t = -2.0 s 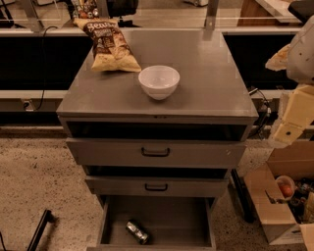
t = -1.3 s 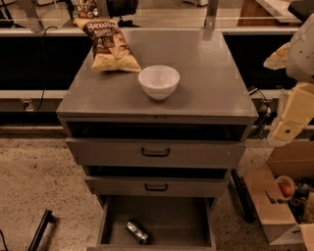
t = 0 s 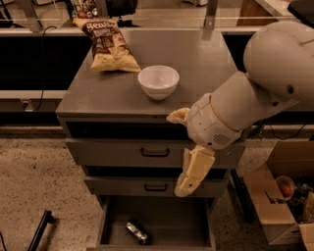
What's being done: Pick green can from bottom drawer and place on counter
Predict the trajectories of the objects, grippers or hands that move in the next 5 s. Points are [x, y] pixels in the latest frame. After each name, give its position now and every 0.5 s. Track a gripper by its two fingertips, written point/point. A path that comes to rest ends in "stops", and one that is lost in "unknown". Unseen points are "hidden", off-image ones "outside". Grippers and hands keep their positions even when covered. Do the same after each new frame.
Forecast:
robot gripper: [167, 118]/[179, 194] [144, 160]/[154, 232] [139, 176]/[143, 241] [143, 182]/[141, 241] [149, 193]/[143, 247] [154, 200]/[144, 249] [156, 198]/[144, 248] [158, 197]/[142, 243] [162, 201]/[144, 242] [160, 202]/[143, 243] [156, 205]/[142, 241]

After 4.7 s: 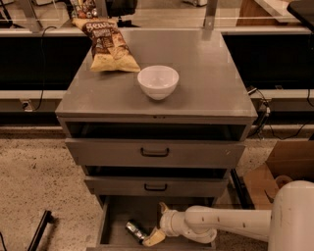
green can: [137, 232] [137, 232] [137, 232] [137, 232] [137, 232] [137, 231] [137, 228] [138, 228] [138, 227] [138, 225] [144, 222]
robot gripper: [160, 203]/[143, 243] [154, 206]/[141, 240] [150, 210]/[139, 238] [148, 212]/[138, 236] [147, 211]/[136, 235] [144, 212]/[133, 235] [142, 214]/[132, 237] [144, 217]/[134, 238] [144, 219]/[135, 236] [144, 218]/[137, 233] [149, 215]/[144, 232]

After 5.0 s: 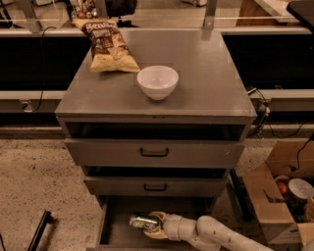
green can: [144, 222] [152, 225] [153, 234] [152, 245] [155, 249] [159, 249] [163, 230] [173, 186] [180, 150] [181, 136] [188, 125]
robot gripper: [149, 215]/[144, 232] [156, 216]/[152, 235] [157, 222]/[156, 241] [154, 232]/[157, 249] [155, 239]/[161, 249] [156, 240]/[165, 249] [160, 211]/[171, 235] [171, 165]/[183, 198] [179, 132]/[187, 163] [180, 119]/[186, 149] [188, 108]/[195, 139]

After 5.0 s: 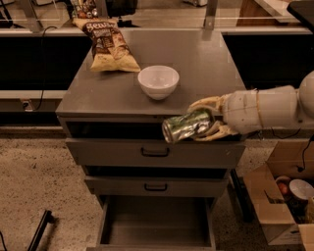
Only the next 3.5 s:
green can: [188, 125] [207, 103] [214, 89] [214, 81] [213, 79] [210, 83] stops
robot gripper: [188, 108]/[195, 139] [208, 87]/[215, 115] [216, 73]/[222, 100] [216, 66]/[222, 92] [216, 64]/[219, 90] [215, 58]/[222, 102] [213, 55]/[224, 107] [212, 54]/[225, 108]

